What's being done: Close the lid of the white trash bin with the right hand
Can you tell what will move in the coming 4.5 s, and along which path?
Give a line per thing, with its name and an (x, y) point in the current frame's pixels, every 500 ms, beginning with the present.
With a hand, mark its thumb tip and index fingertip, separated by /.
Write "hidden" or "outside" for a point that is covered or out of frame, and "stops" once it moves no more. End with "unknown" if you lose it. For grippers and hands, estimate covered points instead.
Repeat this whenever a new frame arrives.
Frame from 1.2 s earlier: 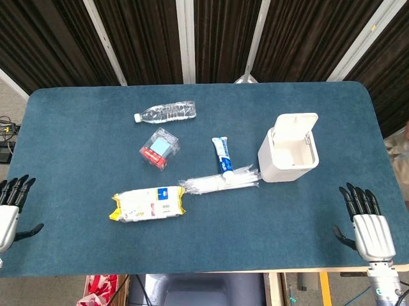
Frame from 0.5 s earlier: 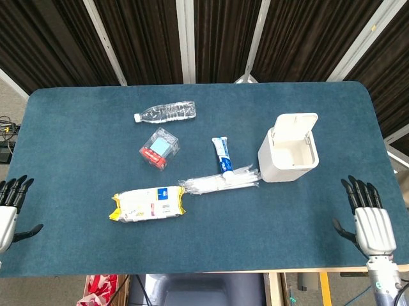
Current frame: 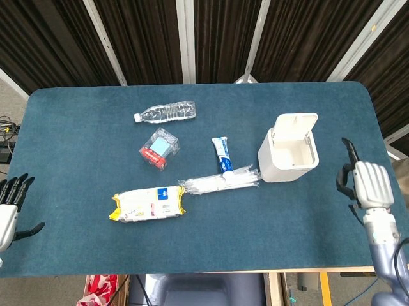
white trash bin lid: (295, 127) (295, 127) (295, 127) (294, 130) (294, 134) (293, 143) (292, 147) stops
right robot hand: (341, 170)/(343, 138) (324, 139)/(323, 109) (311, 130)/(310, 103) (308, 134)/(303, 114) (306, 141)/(297, 129) (308, 158)/(297, 147) (307, 166)/(296, 155) (305, 170)/(294, 159) (307, 164)/(295, 153) (311, 154)/(300, 142)

